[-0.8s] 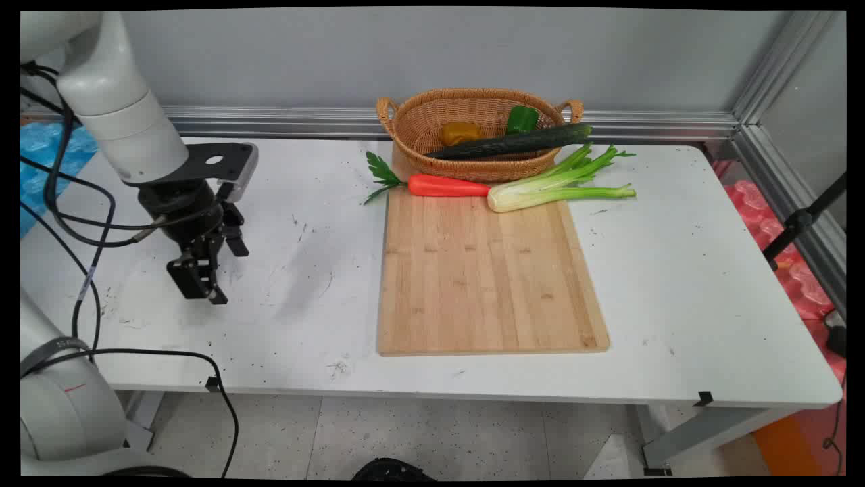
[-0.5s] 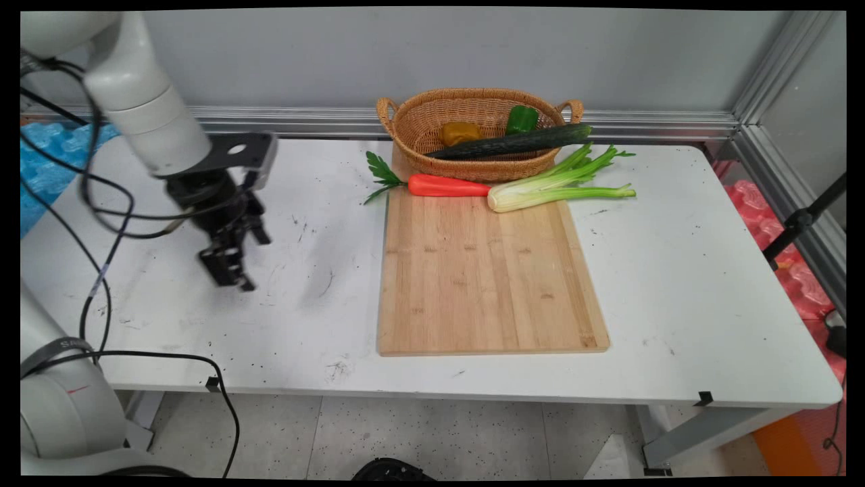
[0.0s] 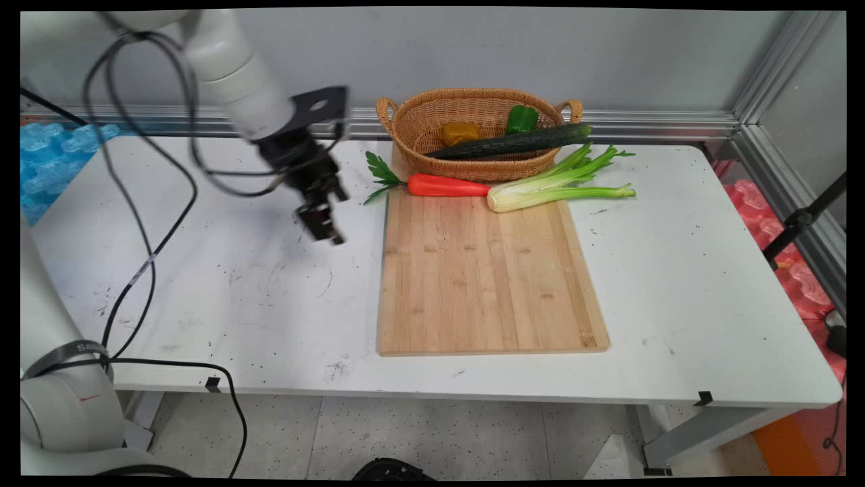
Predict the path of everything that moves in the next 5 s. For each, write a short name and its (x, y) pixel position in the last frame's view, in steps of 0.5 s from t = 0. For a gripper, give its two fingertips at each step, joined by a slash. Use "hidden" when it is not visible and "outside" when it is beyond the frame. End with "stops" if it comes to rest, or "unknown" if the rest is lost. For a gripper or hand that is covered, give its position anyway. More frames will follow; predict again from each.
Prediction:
dark green cucumber: (514, 142) (514, 142) (514, 142) (514, 142) (514, 142) (514, 142) (521, 136) (541, 124) (563, 134) (554, 159) (533, 188)
black robot gripper: (337, 241)/(343, 198) (416, 195)/(416, 157) (453, 170)/(451, 139) (486, 149)/(482, 123) (494, 154)/(488, 129) (499, 156)/(494, 135) (506, 147)/(502, 132) (522, 136)/(518, 121) (545, 148)/(540, 131) (538, 174)/(533, 156) (520, 203)/(516, 184)

